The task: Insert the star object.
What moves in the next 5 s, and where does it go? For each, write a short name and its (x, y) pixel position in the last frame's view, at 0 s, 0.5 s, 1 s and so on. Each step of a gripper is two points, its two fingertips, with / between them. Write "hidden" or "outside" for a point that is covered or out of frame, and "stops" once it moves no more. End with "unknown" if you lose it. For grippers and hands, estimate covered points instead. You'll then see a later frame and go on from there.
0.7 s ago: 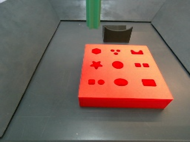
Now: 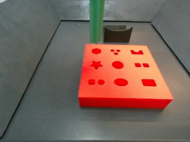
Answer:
green star-shaped peg: (97, 15) (102, 22) (103, 28) (101, 32) (98, 37) (100, 40) (97, 43) (96, 49) (95, 55) (94, 58) (94, 58)
red block with shaped holes: (122, 75) (122, 75) (122, 75) (122, 75) (122, 75) (121, 75) (121, 75) (120, 75) (118, 75) (117, 75) (117, 76)
gripper: outside (105, 1)/outside (105, 14)/(91, 11) (104, 24)/(91, 19) (101, 27)/(89, 22) (103, 32)/(92, 27) (100, 34)/(89, 29) (99, 39)/(88, 34) (98, 50)/(88, 43) (96, 52)/(86, 45) (97, 52)/(87, 46)

